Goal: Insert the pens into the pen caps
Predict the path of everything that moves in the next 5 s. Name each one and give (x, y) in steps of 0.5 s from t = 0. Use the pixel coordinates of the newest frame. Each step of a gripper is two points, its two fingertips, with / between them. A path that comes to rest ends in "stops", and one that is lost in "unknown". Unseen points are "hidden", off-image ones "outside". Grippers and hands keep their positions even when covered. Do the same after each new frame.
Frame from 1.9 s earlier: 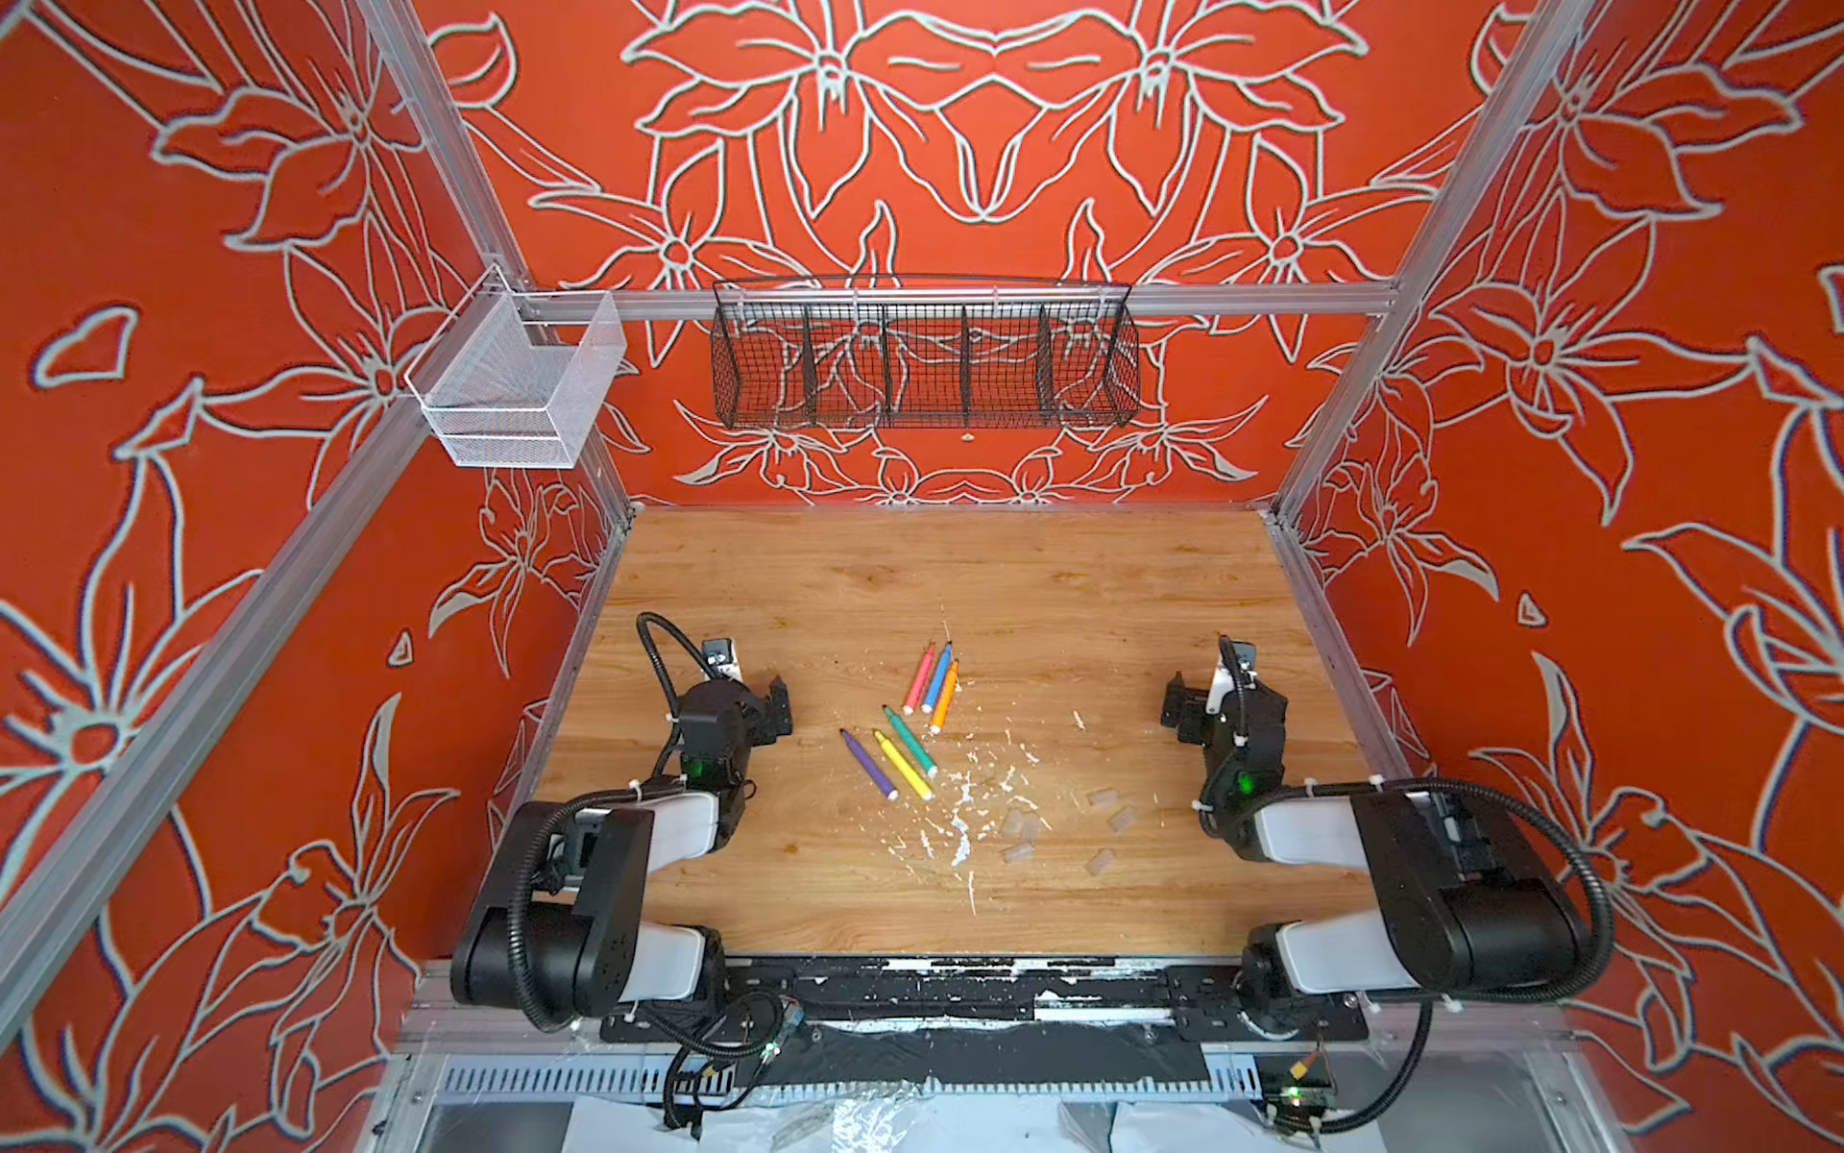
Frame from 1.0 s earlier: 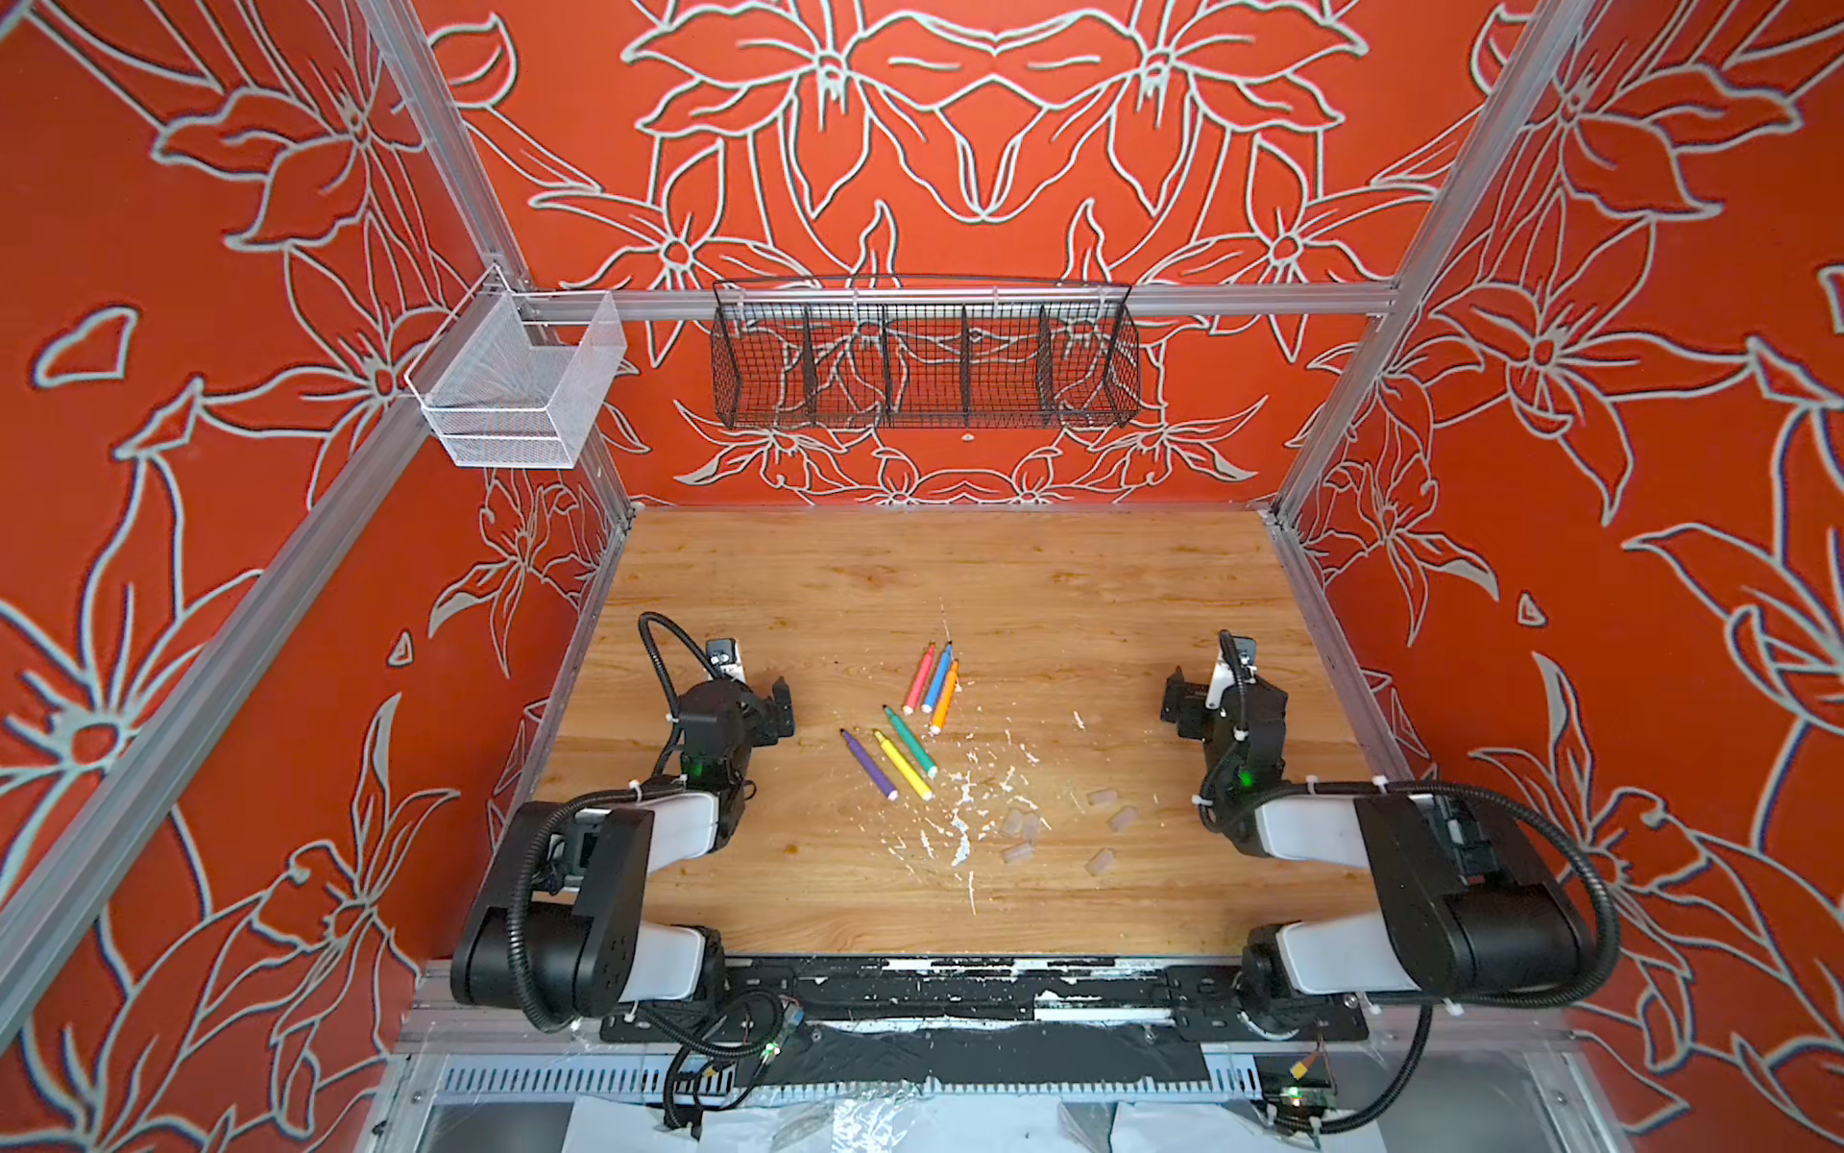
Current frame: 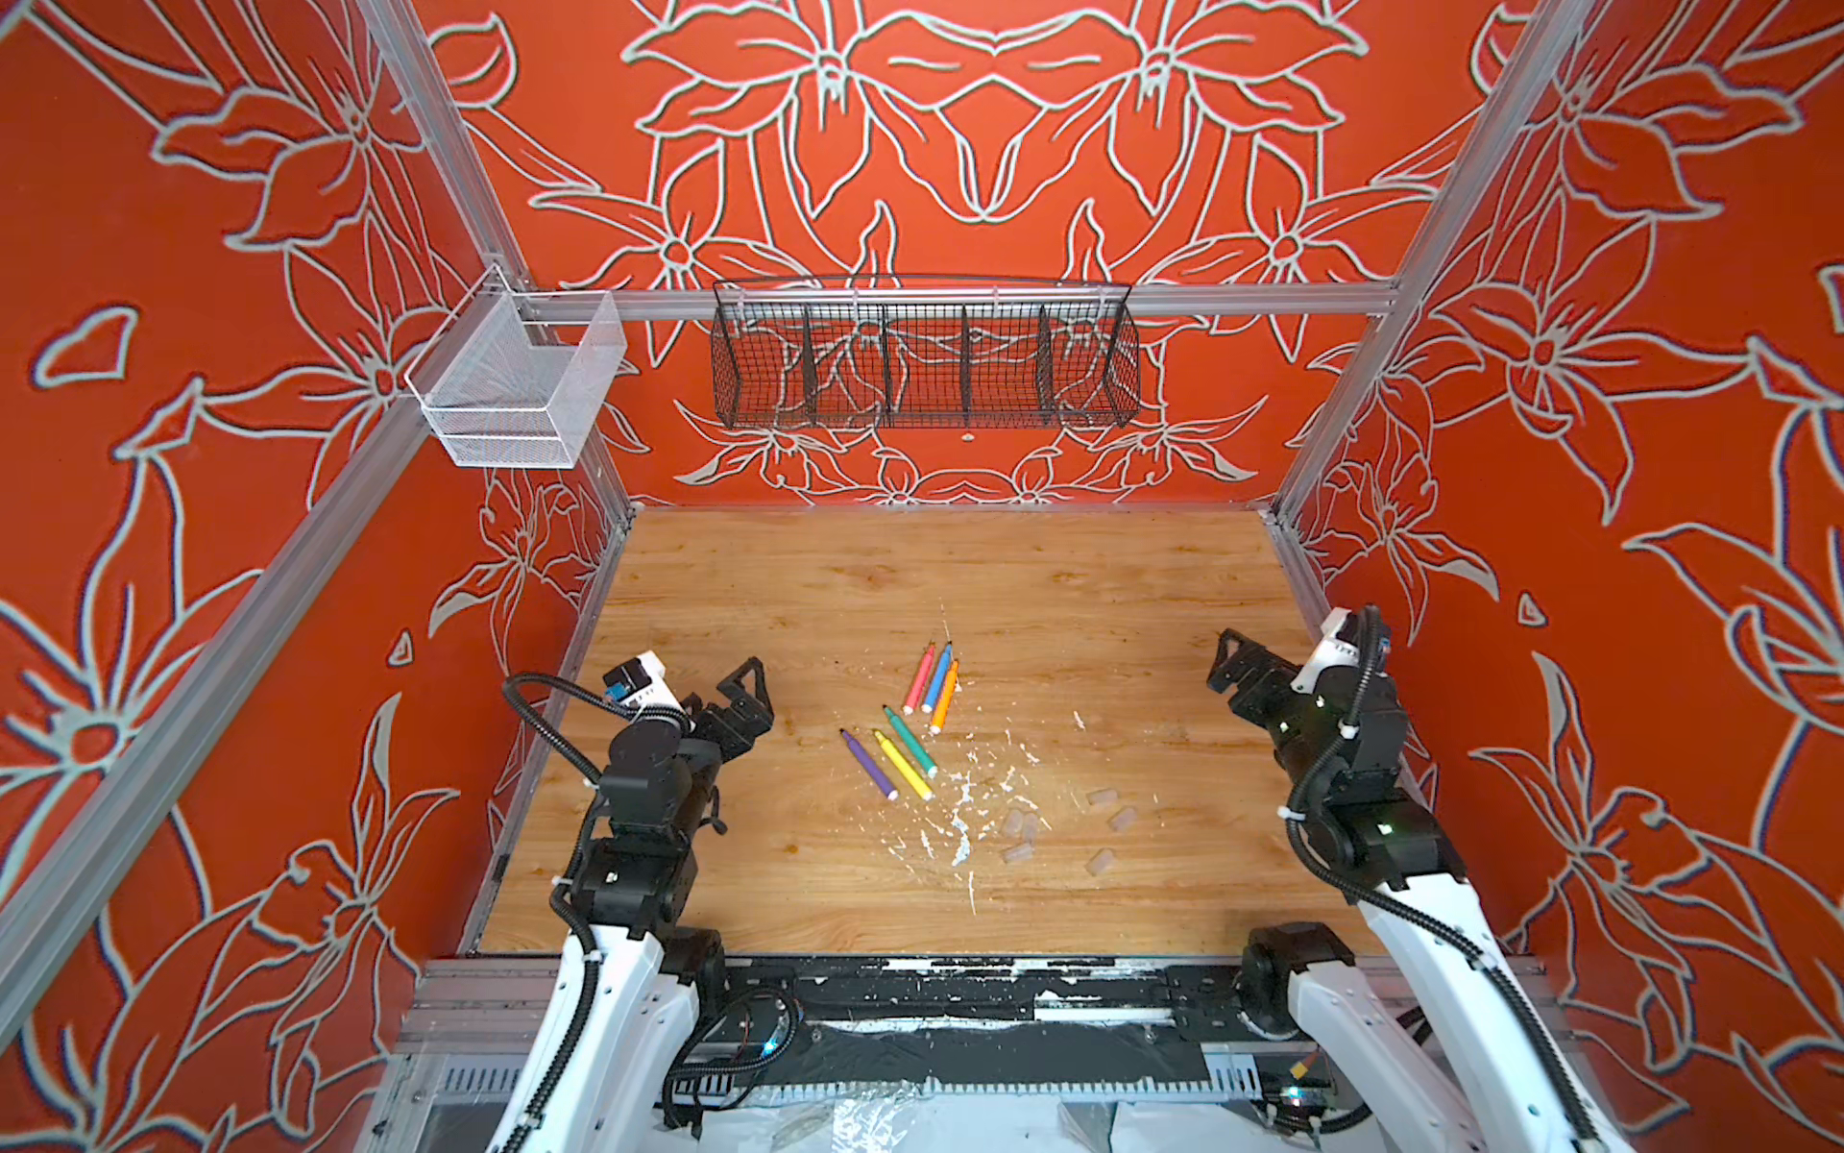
orange pen: (945, 700) (945, 700) hidden hidden hidden hidden hidden (948, 698) hidden (1000, 687) (1015, 695)
robot's left gripper: (699, 695)/(753, 664) (771, 680)/(810, 658) (914, 697)/(951, 702) (925, 706)/(954, 714) (938, 711)/(956, 717) (931, 717)/(948, 723) (939, 708)/(955, 712) (944, 701)/(949, 702) (960, 719)/(965, 721) (980, 713)/(985, 715) (1003, 713)/(1008, 716)
robot's right gripper: (1226, 633)/(1292, 668) (1181, 669)/(1235, 701) (1192, 675)/(1229, 696) (1194, 674)/(1226, 696) (1169, 665)/(1203, 685) (1164, 663)/(1199, 682) (1165, 666)/(1201, 684) (1163, 662)/(1201, 680) (1135, 661)/(1165, 685) (1055, 670)/(1079, 674) (1033, 667)/(1050, 670)

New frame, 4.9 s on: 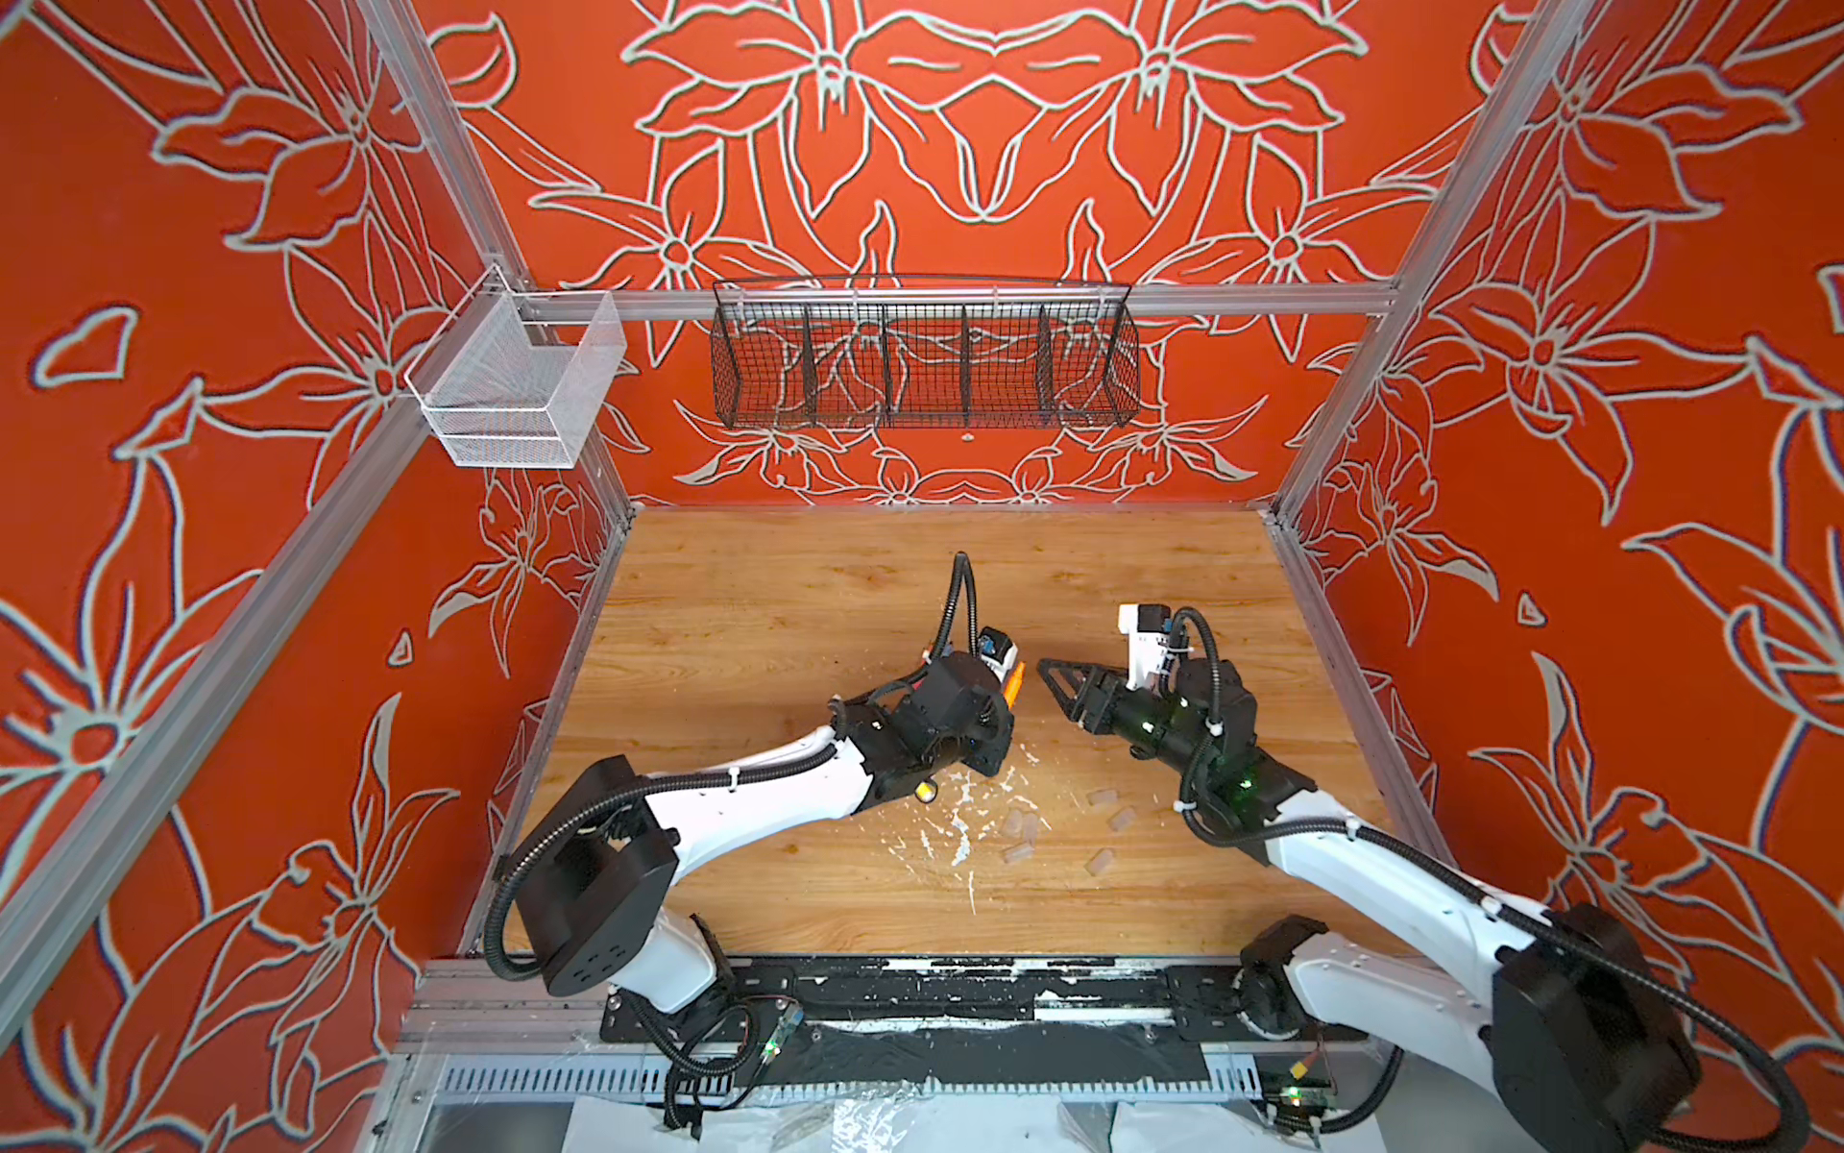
orange pen: (1011, 692) (1026, 704) (1029, 705) (1031, 706) (1032, 704) (1032, 701) (1025, 703) (993, 696) (969, 681) stops
robot's left gripper: (999, 713)/(1004, 716) (1016, 723)/(1021, 726) (1018, 726)/(1022, 729) (1019, 726)/(1023, 729) (1018, 725)/(1027, 732) (1016, 725)/(1033, 736) (1022, 726)/(1029, 730) (985, 717)/(992, 721) (972, 702)/(979, 706) (969, 693)/(976, 696) (967, 687)/(974, 690)
robot's right gripper: (1038, 666)/(1058, 668) (1007, 691)/(1018, 693) (1012, 687)/(1023, 689) (1020, 682)/(1028, 684) (1019, 683)/(1025, 685) (1013, 684)/(1018, 685) (1014, 681)/(1028, 685) (1086, 682)/(1112, 694) (1117, 693)/(1156, 700) (1110, 743)/(1146, 744) (1101, 763)/(1134, 766)

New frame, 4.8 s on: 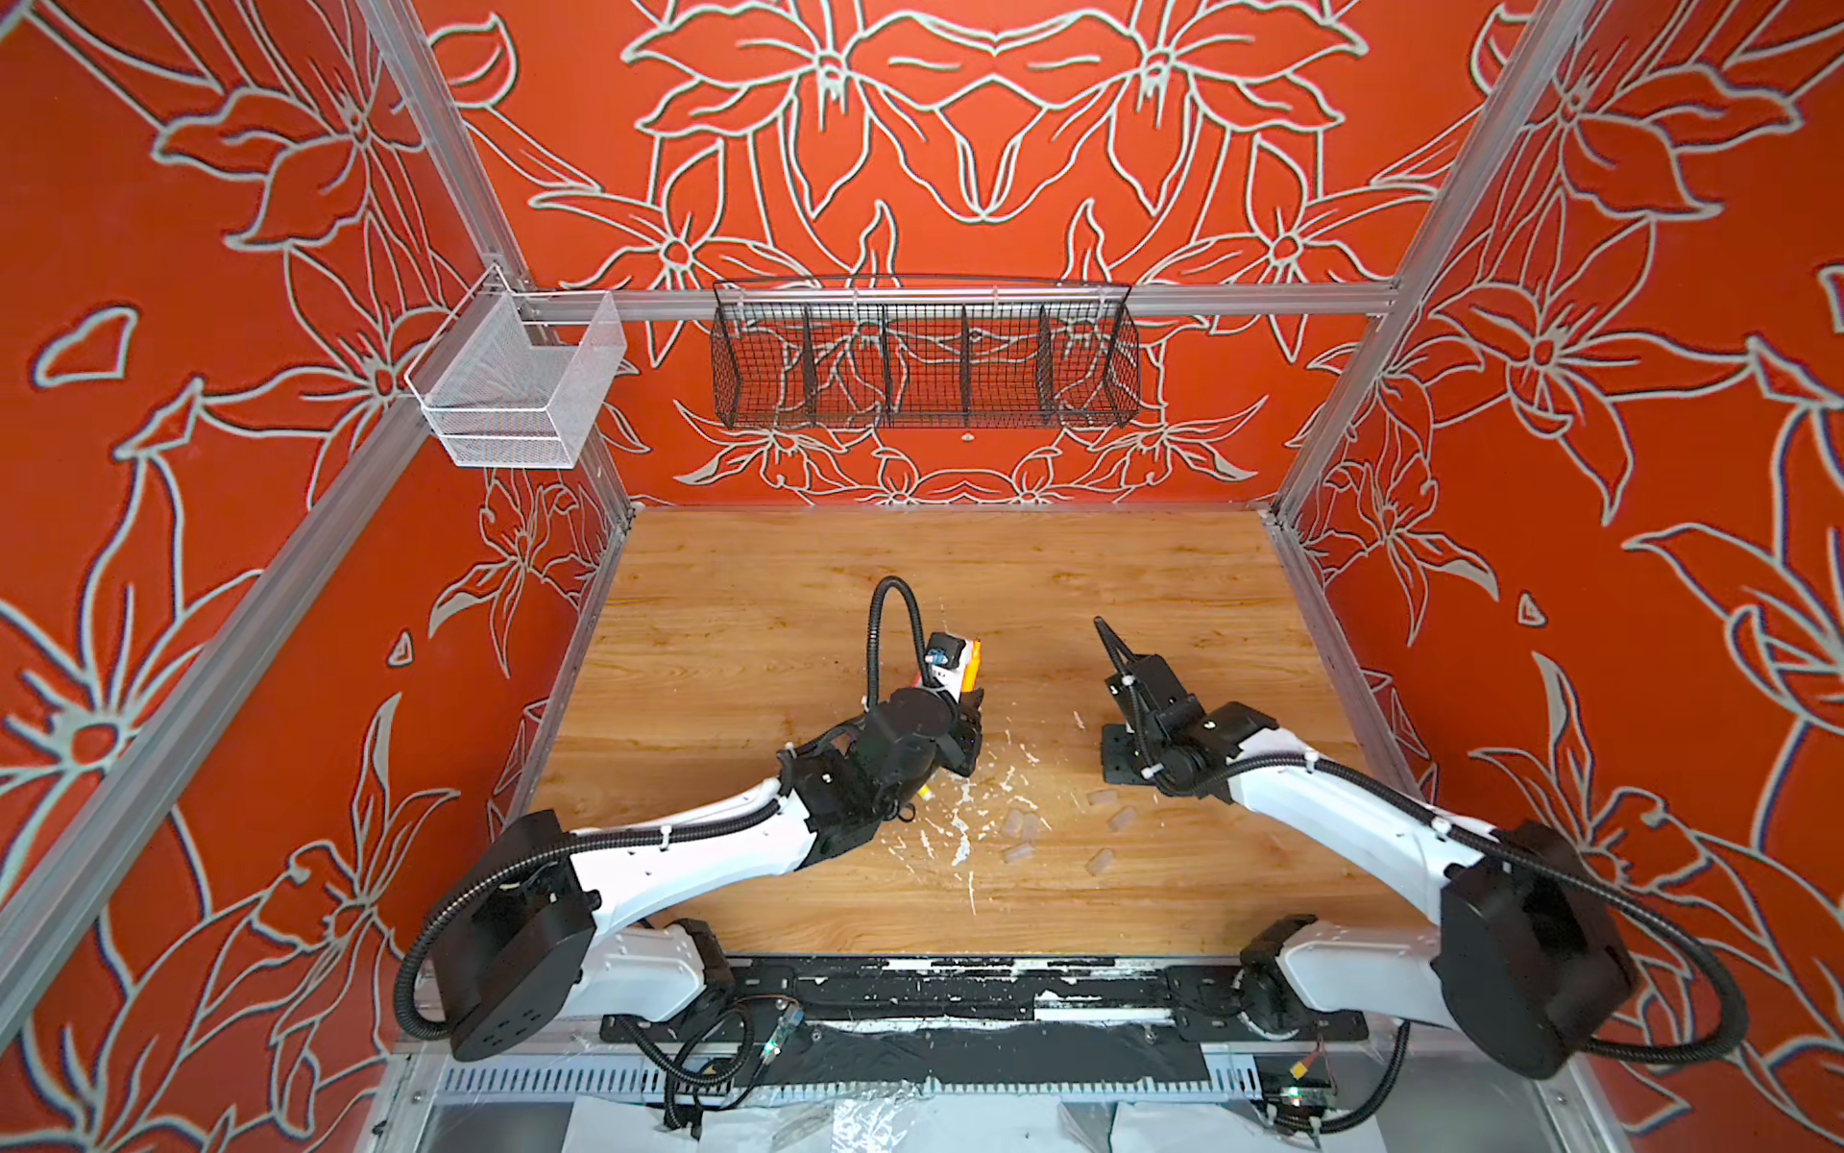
robot's left gripper: (970, 688)/(977, 691) (965, 690)/(972, 693) (966, 692)/(974, 695) (969, 694)/(976, 698) (972, 696)/(979, 699) (974, 697)/(980, 701) (974, 697)/(981, 700) (977, 698)/(983, 702) (978, 709)/(985, 713) (991, 715)/(997, 719) (997, 719)/(1003, 723)
robot's right gripper: (1105, 756)/(1139, 757) (1083, 790)/(1116, 794) (1079, 802)/(1114, 806) (1076, 803)/(1110, 807) (1081, 795)/(1111, 798) (1081, 787)/(1100, 789) (1086, 787)/(1097, 788) (1094, 780)/(1104, 781) (1103, 664)/(1113, 666) (1092, 649)/(1100, 652) (1057, 648)/(1063, 650)

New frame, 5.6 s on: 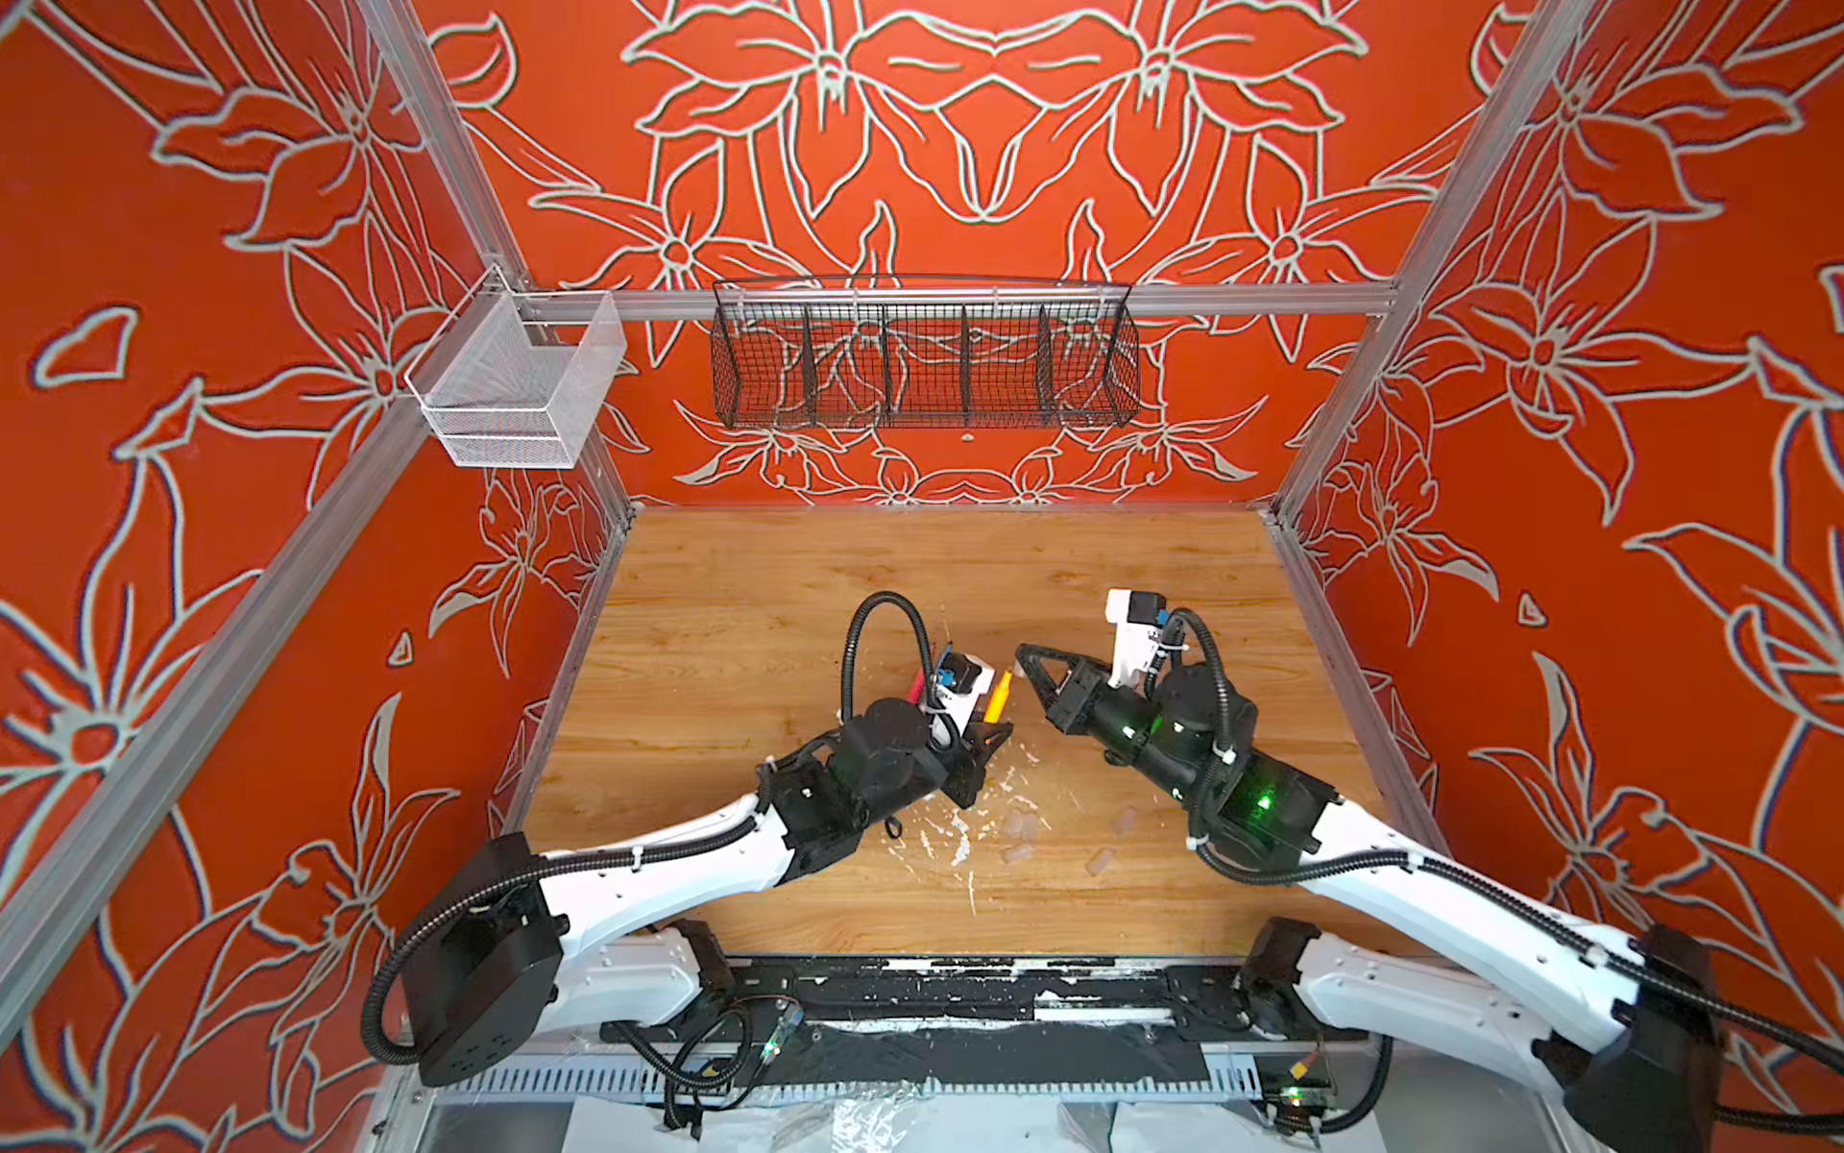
robot's right gripper: (1019, 650)/(1025, 651) (1016, 645)/(1022, 646) (1011, 638)/(1017, 639) (1008, 651)/(1015, 652) (1003, 677)/(1012, 678) (996, 689)/(1022, 687) (1024, 651)/(1048, 652) (997, 651)/(1017, 653) (993, 670)/(1003, 671) (1008, 669)/(1016, 670) (986, 669)/(994, 671)

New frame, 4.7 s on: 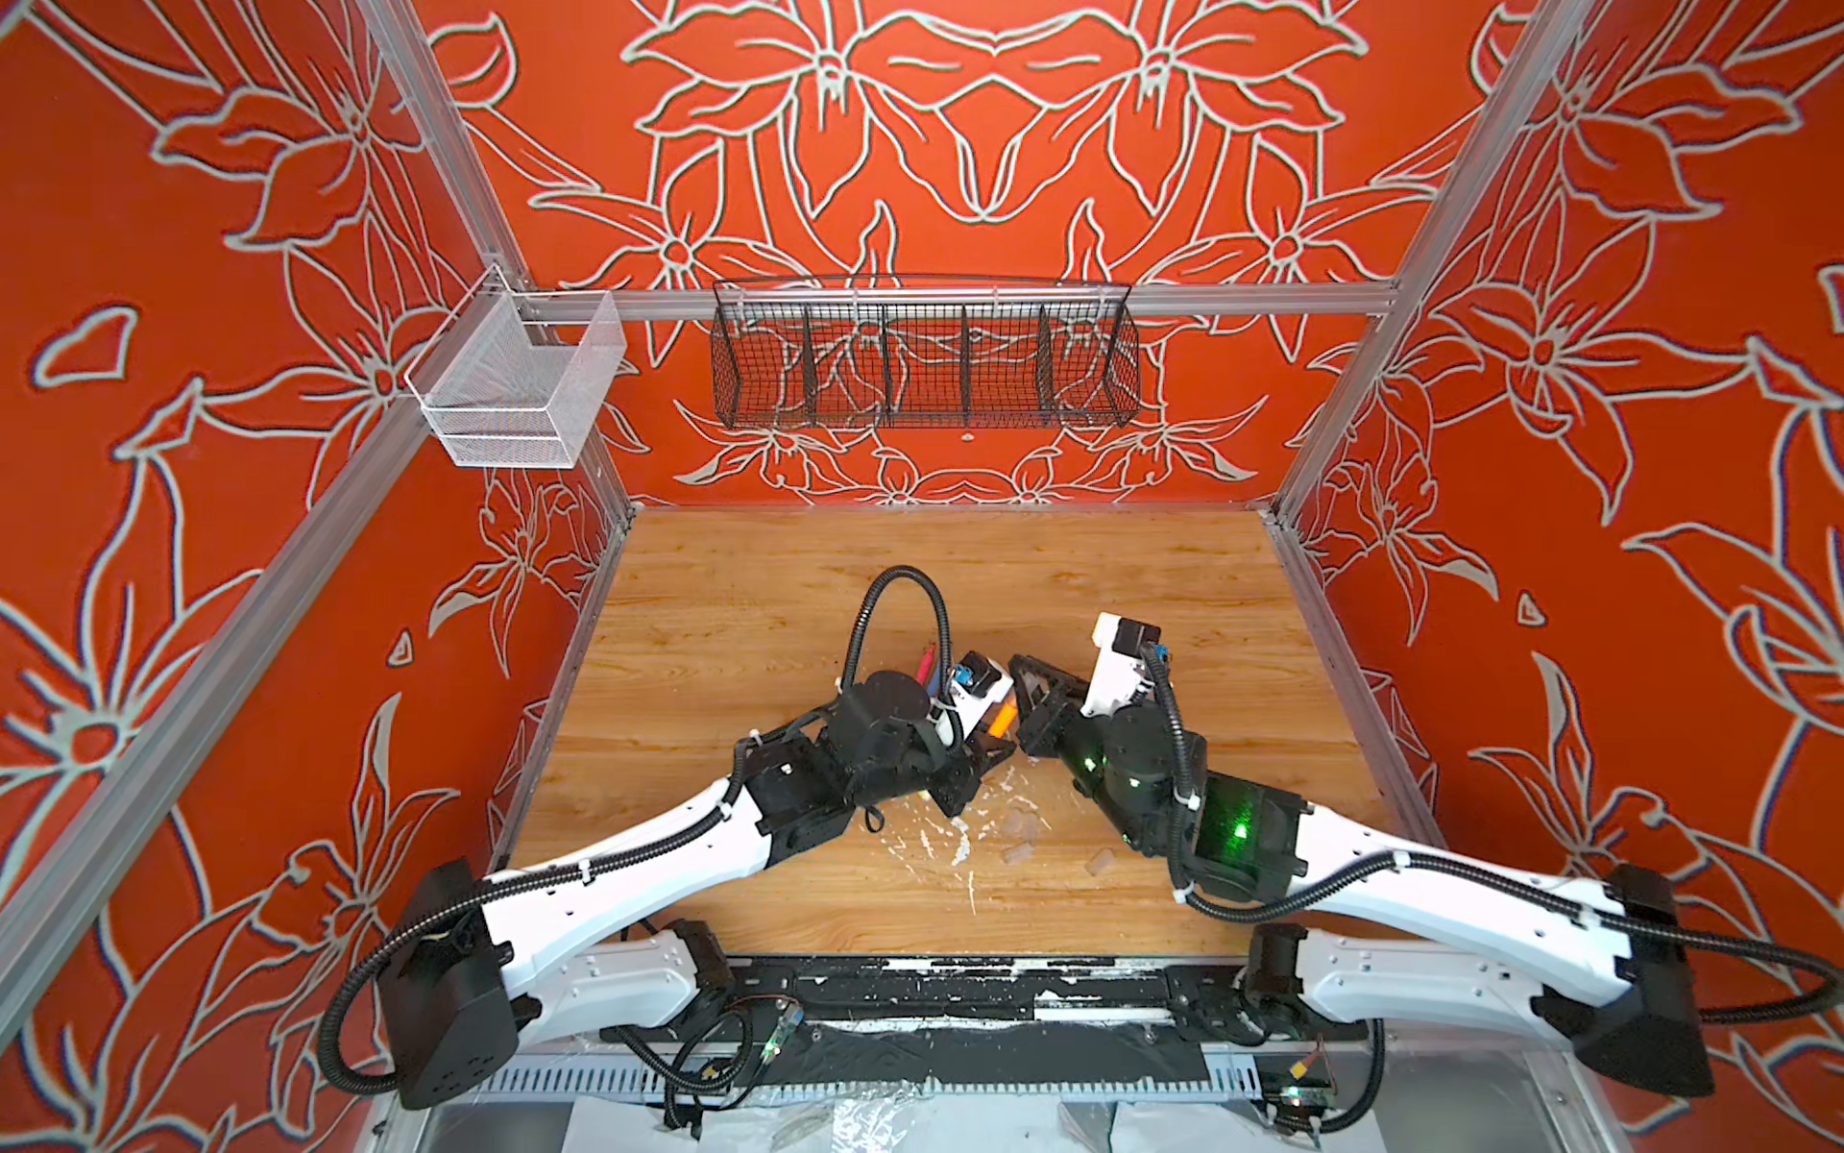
orange pen: (1003, 718) (984, 718) (928, 620) hidden hidden (819, 681) (823, 688) (824, 689) hidden hidden hidden
robot's left gripper: (1002, 729)/(1007, 736) (980, 731)/(985, 736) (938, 641)/(945, 644) (807, 674)/(813, 672) (810, 673)/(816, 671) (819, 683)/(824, 681) (819, 689)/(830, 685) (813, 690)/(831, 683) (903, 663)/(926, 667) (935, 675)/(950, 679) (938, 689)/(951, 693)
robot's right gripper: (1005, 671)/(1013, 673) (981, 675)/(990, 677) (979, 716)/(1030, 714) (1118, 640)/(1191, 656) stops

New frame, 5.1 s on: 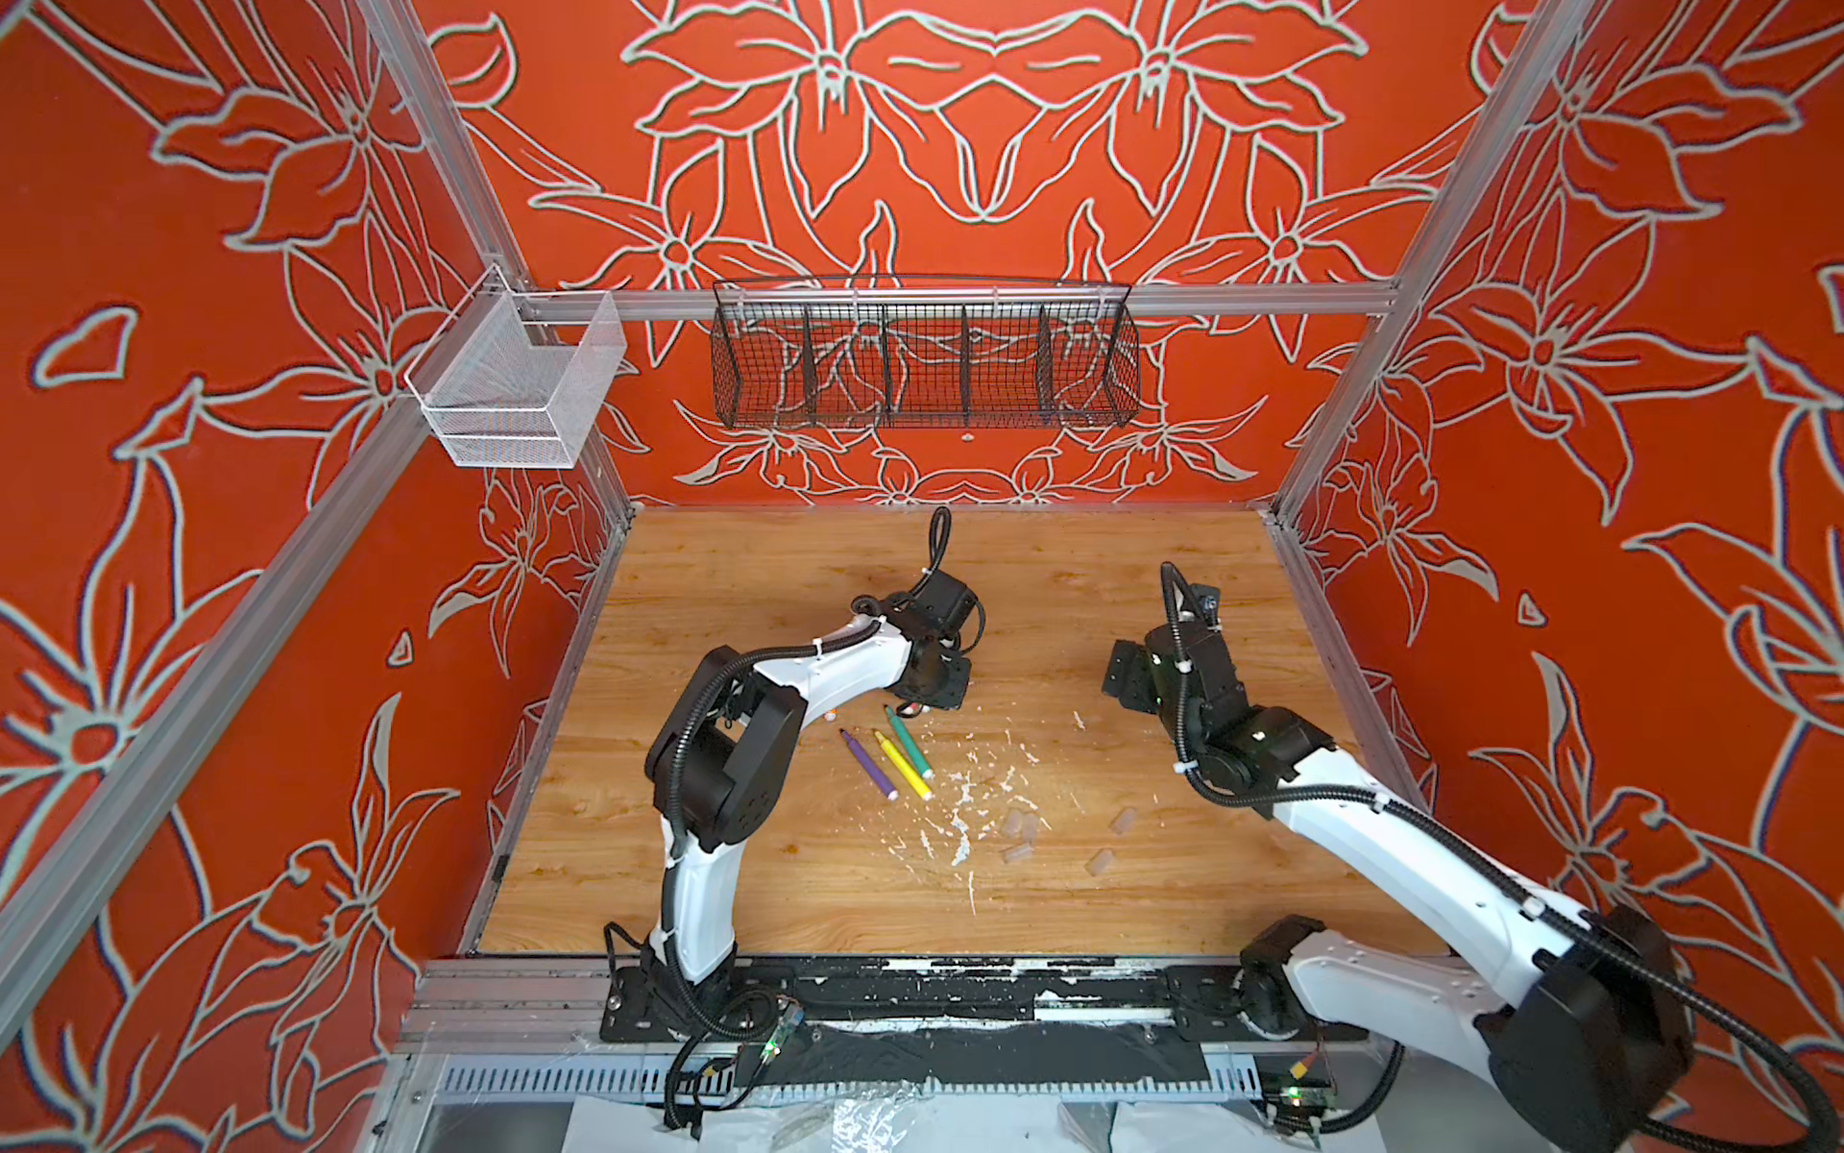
blue pen: hidden hidden hidden (936, 677) (963, 665) (984, 669) (1003, 677) (1014, 686) (1014, 692) (1004, 688) (1000, 686)
robot's left gripper: (935, 690)/(948, 693) (924, 691)/(940, 695) (925, 689)/(938, 692) (932, 688)/(937, 689) (945, 685)/(950, 686) (972, 696)/(976, 698) (988, 705)/(992, 707) (998, 711)/(1002, 715) stops
robot's right gripper: (1118, 647)/(1186, 662) (1117, 647)/(1184, 663) (1115, 647)/(1182, 664) (1108, 652)/(1174, 667) (1054, 666)/(1104, 675) (1000, 676)/(1033, 672) (994, 684)/(1021, 682) (998, 682)/(1013, 681) (999, 683)/(1005, 683) (981, 688)/(986, 687) (976, 686)/(983, 685)

